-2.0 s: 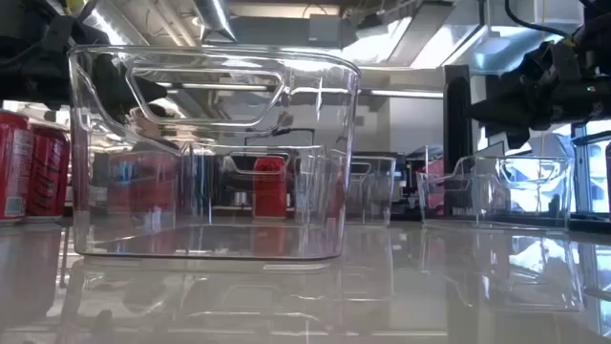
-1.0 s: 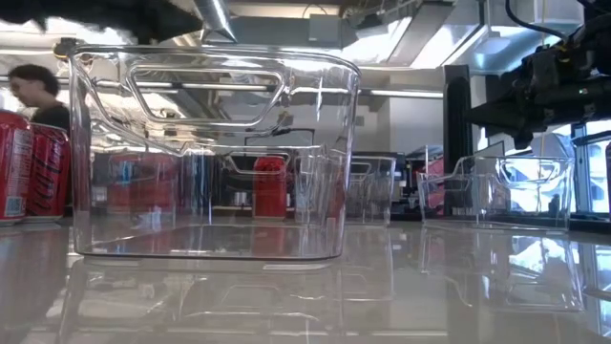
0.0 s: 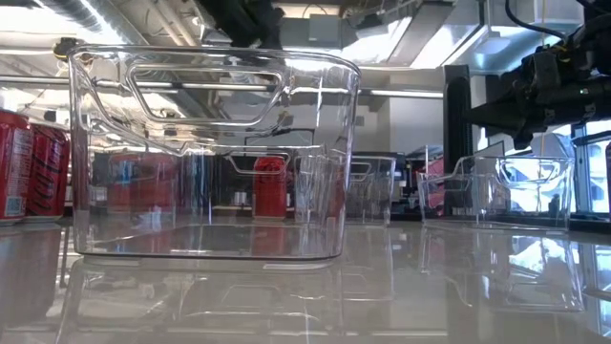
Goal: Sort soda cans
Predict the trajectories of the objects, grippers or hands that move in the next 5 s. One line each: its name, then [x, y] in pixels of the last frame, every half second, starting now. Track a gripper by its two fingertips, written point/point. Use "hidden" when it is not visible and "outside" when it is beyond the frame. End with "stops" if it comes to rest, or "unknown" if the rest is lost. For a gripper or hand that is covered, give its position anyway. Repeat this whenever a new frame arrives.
red soda can: [270, 187] [270, 187] [270, 187] [270, 187] [270, 187] [270, 187] [270, 187] [270, 187] [278, 161] [292, 117] [309, 102]
robot's left gripper: [272, 81]/[287, 72] [270, 119]/[288, 113] [265, 149]/[286, 145] [263, 164]/[285, 162] [265, 166]/[285, 166] [263, 167]/[284, 166] [258, 173]/[284, 173] [267, 171]/[293, 170] [264, 171]/[285, 170] [275, 102]/[295, 94] [302, 92]/[321, 84]

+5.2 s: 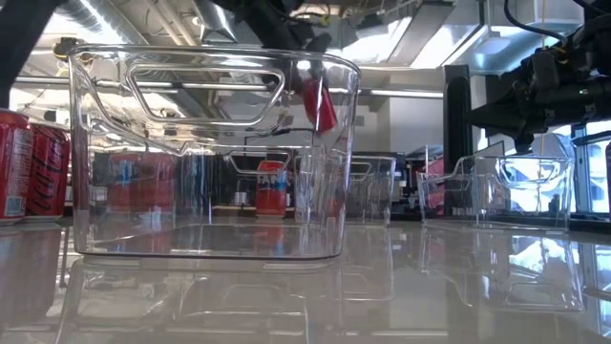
red soda can: [318, 103] [311, 160] [310, 185] stops
robot's left gripper: [308, 95]/[328, 87] [304, 145]/[324, 143] [303, 164]/[323, 163] [304, 172]/[323, 172] [299, 170]/[322, 171] [270, 100]/[290, 95] [215, 61]/[232, 53] [191, 74]/[208, 75] [168, 105]/[182, 111] [154, 141]/[170, 148] [150, 159]/[167, 167]

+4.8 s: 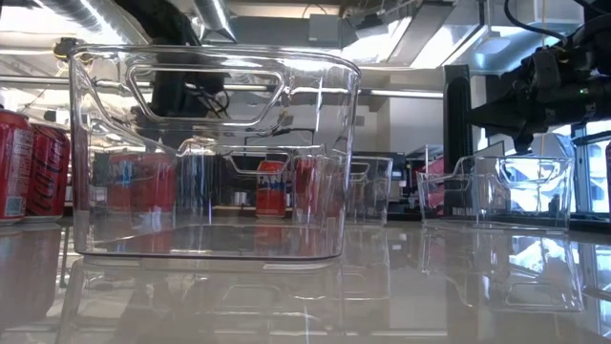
red soda can: [158, 184] [158, 184] [158, 184] [185, 151] [247, 93] [296, 70] [333, 65] [351, 55] [347, 55] [347, 94] [351, 148]
robot's left gripper: [152, 152]/[169, 160] [149, 171]/[166, 178] [150, 177]/[164, 182] [180, 139]/[193, 142] [248, 90]/[259, 83] [294, 72]/[305, 57] [337, 72]/[349, 52] [344, 56]/[354, 34] [351, 44]/[362, 23] [342, 94]/[358, 82] [347, 143]/[368, 139]
robot's right gripper: [464, 120]/[464, 121] [464, 119]/[464, 121] [464, 119]/[464, 121] [464, 117]/[464, 118] [470, 52]/[469, 54] [444, 55]/[443, 56] [397, 57]/[397, 58] [380, 63]/[381, 64] [370, 87]/[370, 88] [407, 79]/[407, 80] [410, 87]/[411, 88]

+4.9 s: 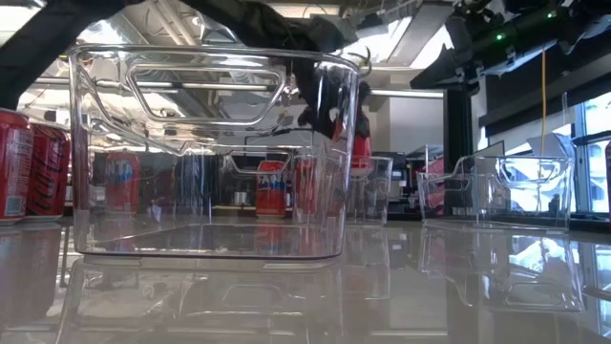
red soda can: [351, 142] [348, 167] [347, 174] [343, 183] [343, 185] [344, 189] stops
robot's left gripper: [346, 138]/[366, 134] [340, 160]/[362, 160] [339, 168]/[362, 169] [333, 175]/[355, 177] [335, 173]/[358, 174] [330, 187]/[357, 190] [319, 154]/[345, 156] [297, 105]/[320, 101] [233, 47]/[252, 31] [175, 45]/[195, 28] [123, 66]/[142, 52]

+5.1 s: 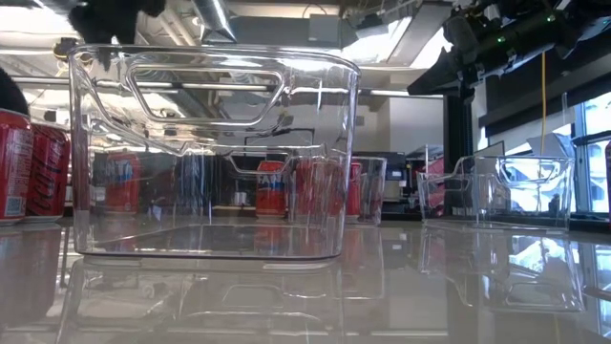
red Coca-Cola can with black lettering: [44, 173] [44, 173] [44, 173] [44, 173] [53, 166] [109, 127] [213, 74] [280, 64] [310, 61] [315, 80] [316, 110]
robot's left gripper: [111, 72]/[130, 60] [58, 112]/[66, 110] [38, 138]/[44, 141] [42, 149]/[46, 152] [46, 152]/[45, 154] [113, 111]/[120, 105] [204, 70]/[214, 53] [274, 63]/[281, 41] [298, 70]/[307, 48] [316, 50]/[325, 28] [315, 80]/[328, 65]
robot's right gripper: [408, 91]/[409, 92] [408, 91]/[409, 92] [408, 91]/[409, 92] [408, 91]/[409, 92] [408, 91]/[409, 92] [401, 80]/[401, 81] [367, 76]/[367, 77] [356, 60]/[356, 62] [354, 51]/[354, 52] [344, 81]/[344, 83] [361, 75]/[361, 76]

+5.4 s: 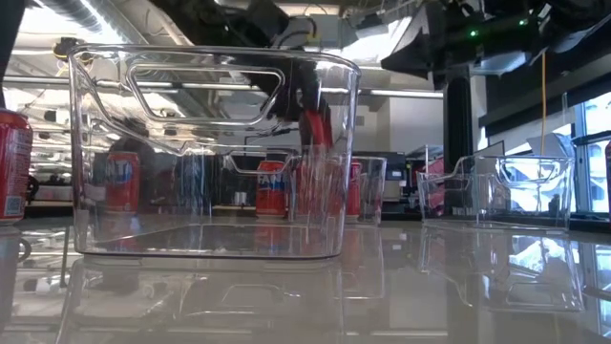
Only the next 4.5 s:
red Coca-Cola can with black lettering: [316, 133] [318, 170] [319, 187] stops
robot's left gripper: [316, 122]/[332, 113] [309, 159]/[327, 157] [303, 164]/[324, 165] [307, 128]/[327, 125] [282, 76]/[299, 66] [279, 71]/[295, 61] stops
robot's right gripper: [382, 65]/[382, 67] [383, 74]/[383, 75] [383, 75]/[383, 76] [383, 75]/[383, 76] [399, 70]/[401, 74] [503, 73]/[513, 90] [556, 79]/[575, 97] outside outside outside

